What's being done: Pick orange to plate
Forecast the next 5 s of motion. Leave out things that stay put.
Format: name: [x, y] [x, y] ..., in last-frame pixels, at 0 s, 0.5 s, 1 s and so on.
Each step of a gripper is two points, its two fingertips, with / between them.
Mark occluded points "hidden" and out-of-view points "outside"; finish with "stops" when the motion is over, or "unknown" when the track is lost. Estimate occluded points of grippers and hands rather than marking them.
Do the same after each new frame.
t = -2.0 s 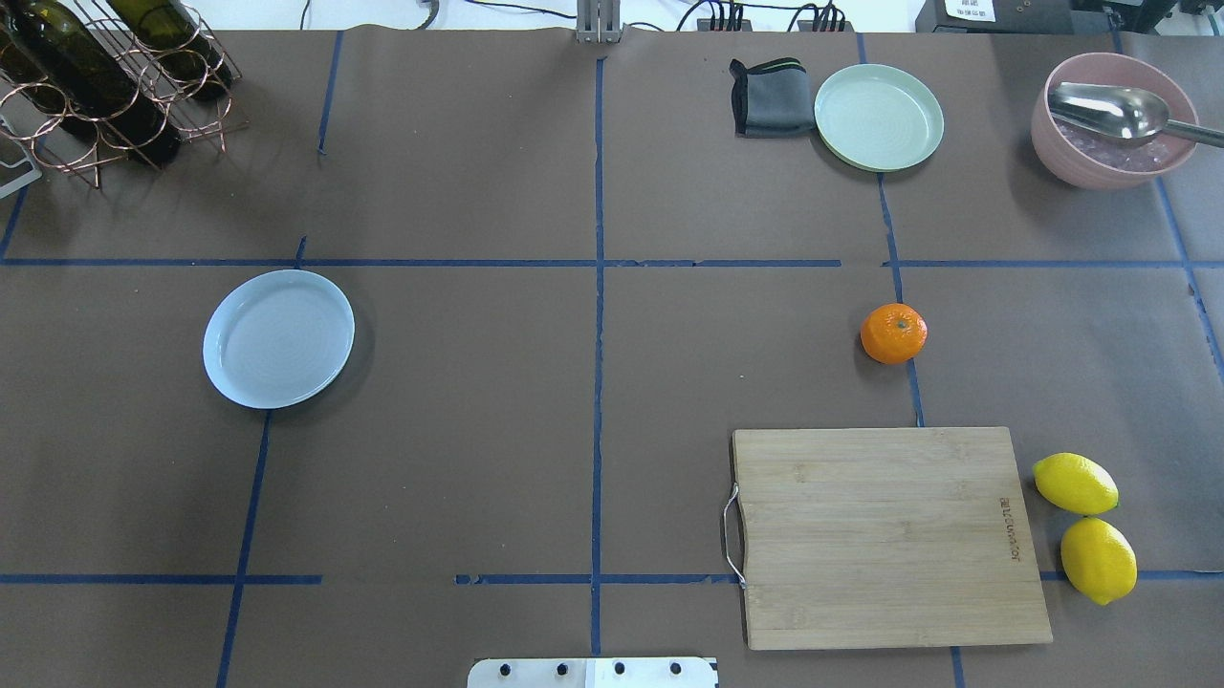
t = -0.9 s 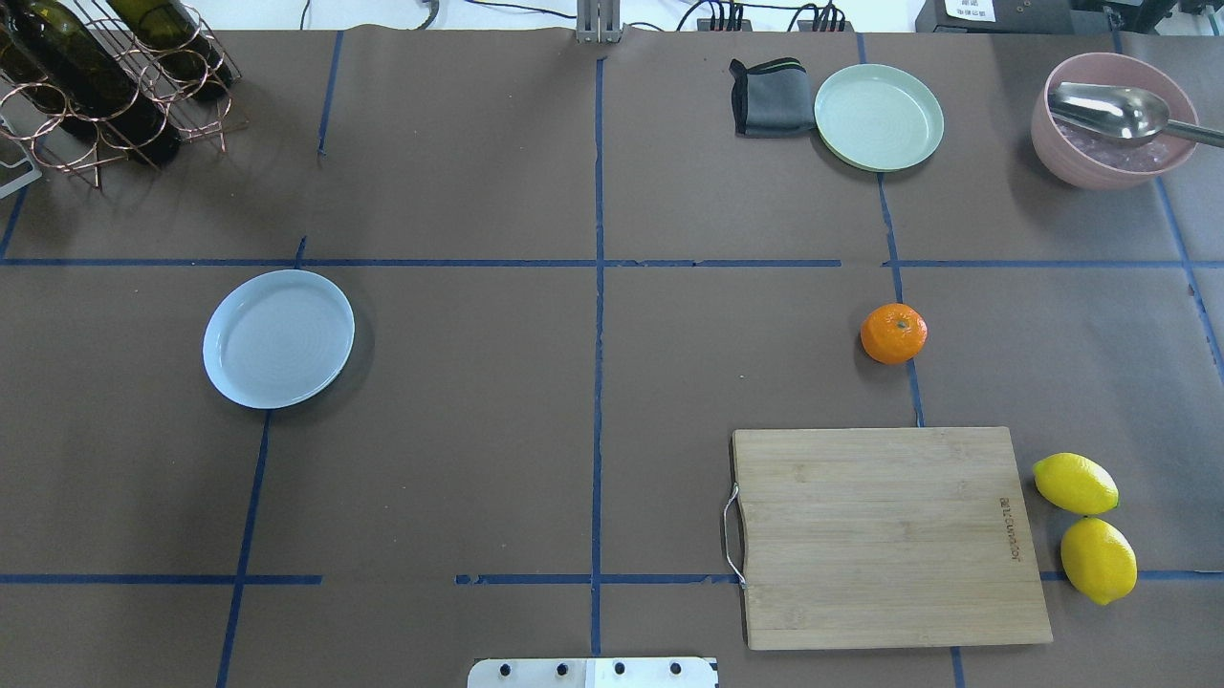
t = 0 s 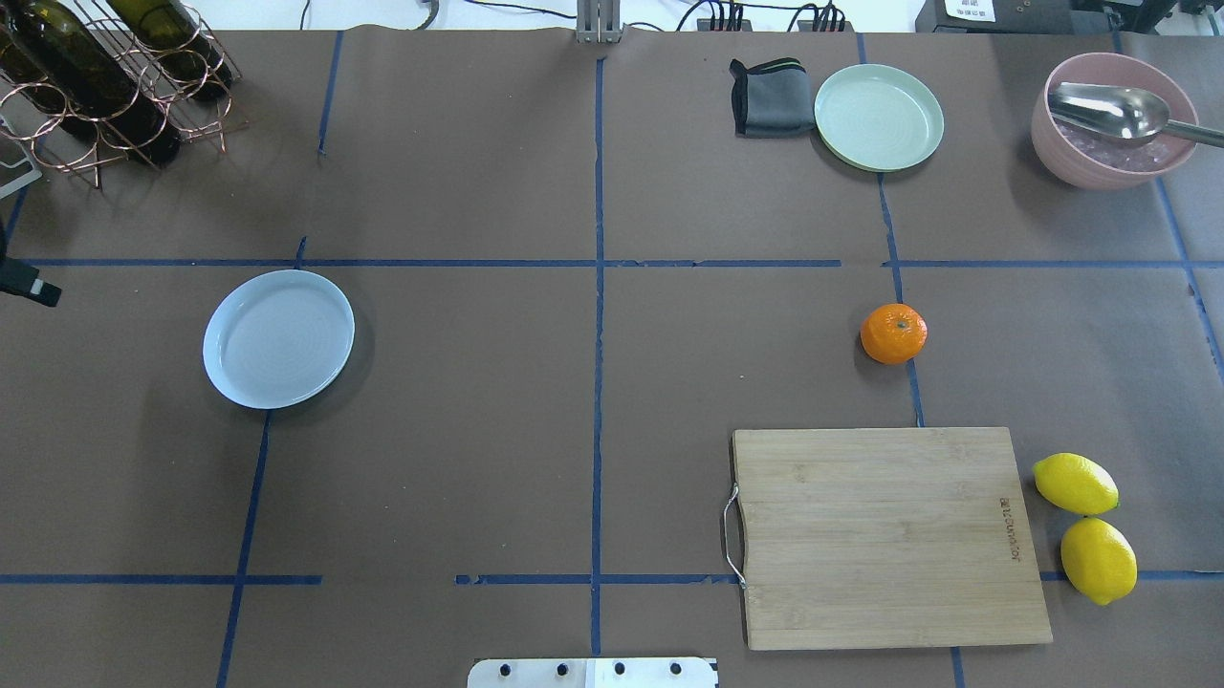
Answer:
light blue plate: [279, 338] [279, 338] [279, 338] [279, 338] [279, 338] [298, 334] [410, 317] [554, 317] [599, 352] [600, 360] [602, 363]
robot's left gripper: outside/[44, 297] [103, 308]/[168, 312] [149, 313]/[209, 318] [174, 321]/[222, 325] [192, 331]/[225, 334] [214, 334]/[219, 334] [326, 297]/[328, 297] [487, 333]/[489, 333] [523, 367]/[525, 367] [527, 370]/[534, 368] [515, 353]/[562, 339]
robot's right gripper: outside outside outside outside outside outside outside outside outside outside [1087, 278]/[1149, 274]

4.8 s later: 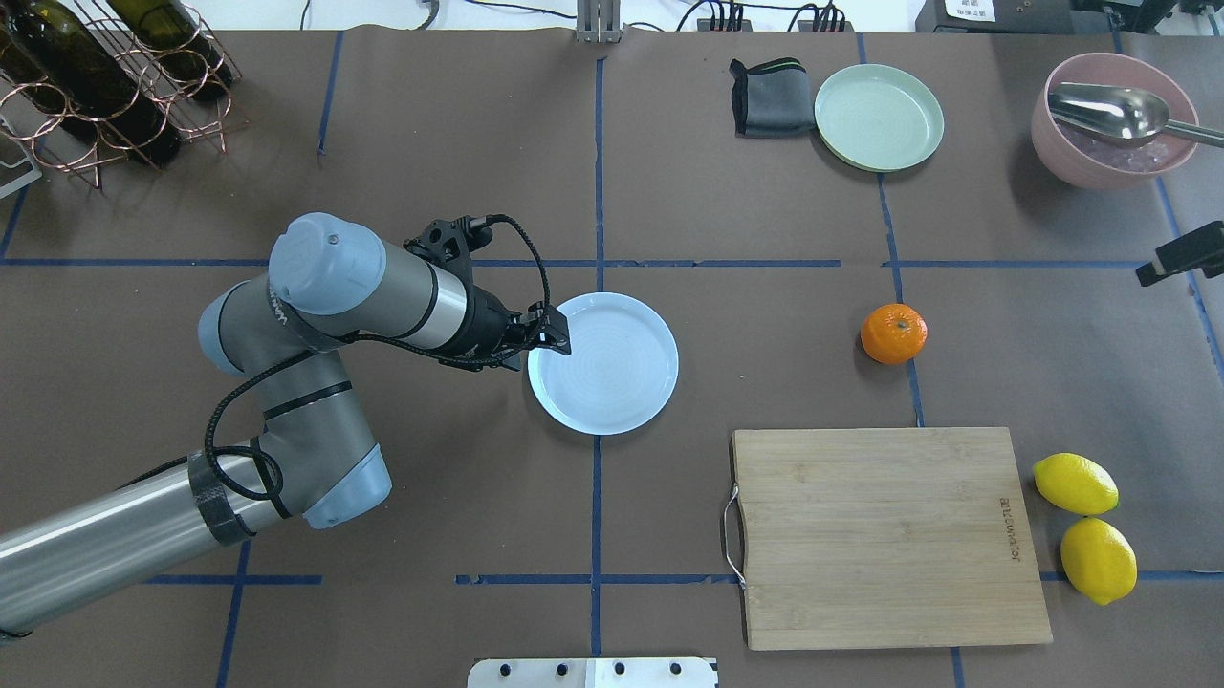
orange: [893, 333] [893, 333] [893, 333] [893, 333] [893, 333] [893, 333] [891, 329] [878, 310] [768, 333] [658, 357] [619, 362]
robot's left gripper: [521, 360]/[558, 349] [512, 351]/[559, 336] [509, 353]/[556, 338] [508, 351]/[556, 336] [507, 351]/[555, 336] [507, 351]/[555, 336] [508, 350]/[555, 335] [509, 349]/[556, 334] [494, 336]/[542, 320] [413, 321]/[460, 304] [395, 323]/[444, 306]
robot's right gripper: [1160, 277]/[1222, 267] [977, 286]/[1038, 290] [887, 315]/[950, 319] [868, 344]/[932, 345] [858, 349]/[924, 348] [863, 344]/[929, 342] [860, 344]/[922, 341] [849, 326]/[902, 324] [757, 300]/[811, 302] [626, 361]/[681, 368] [578, 367]/[633, 375]

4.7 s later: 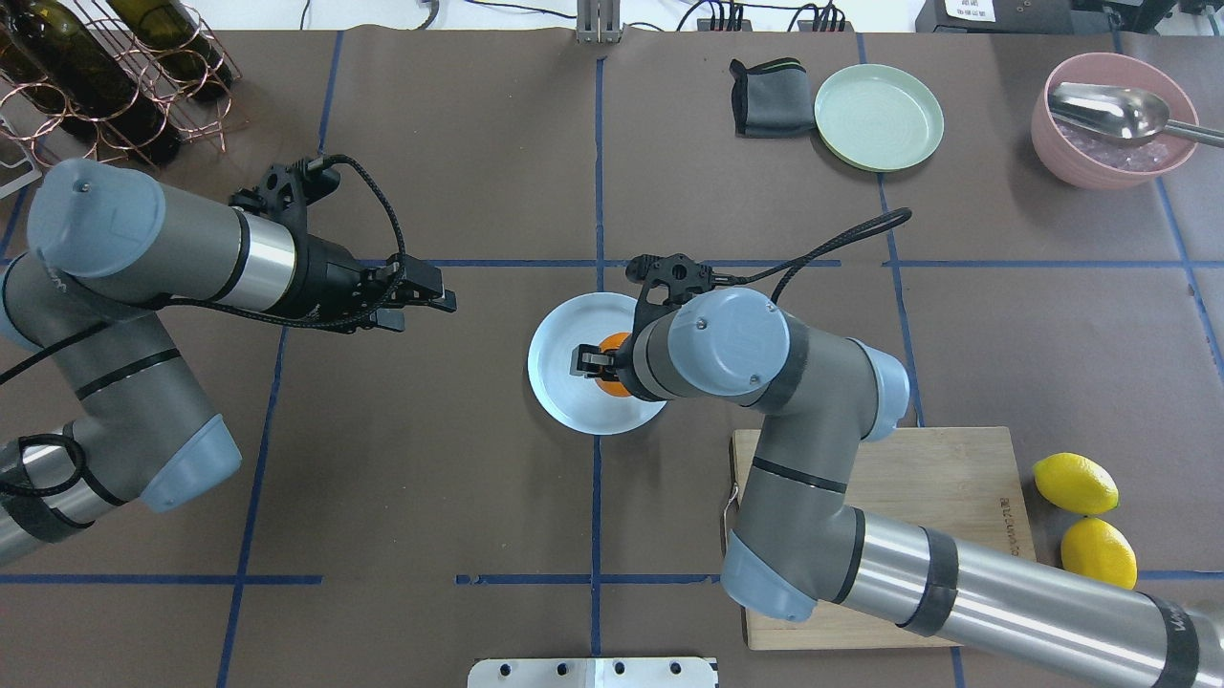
robot's left gripper: [403, 321]/[451, 304] [395, 324]/[443, 307] [395, 325]/[444, 308] [395, 326]/[444, 308] [392, 320]/[441, 303] [306, 307]/[356, 304] [109, 262]/[156, 282] outside outside outside outside
robot's right gripper: [597, 370]/[653, 377] [578, 364]/[633, 371] [583, 359]/[637, 365] [579, 366]/[638, 372] [577, 349]/[646, 357] [687, 317]/[760, 327] [943, 267]/[1013, 263] [1170, 227]/outside outside stops

